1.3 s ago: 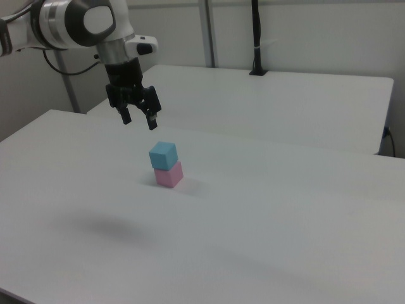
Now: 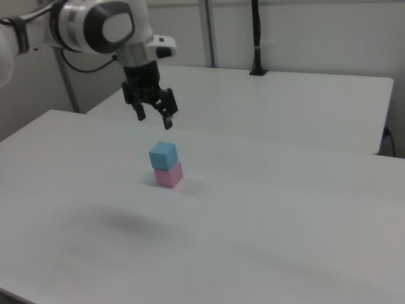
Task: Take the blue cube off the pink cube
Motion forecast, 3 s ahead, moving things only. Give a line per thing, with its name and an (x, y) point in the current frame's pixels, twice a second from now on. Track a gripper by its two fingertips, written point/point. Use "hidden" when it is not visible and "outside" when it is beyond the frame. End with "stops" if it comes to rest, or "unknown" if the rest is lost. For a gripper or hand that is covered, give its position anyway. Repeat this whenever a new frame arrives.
blue cube: (163, 156) (164, 156) (164, 156) (155, 157) (141, 160) (128, 164) (120, 170)
gripper: (168, 128)/(144, 120) (174, 143)/(151, 137) (174, 152)/(153, 147) (173, 153)/(160, 151) (148, 151)/(136, 149) (134, 162)/(122, 161) (130, 160)/(112, 159)

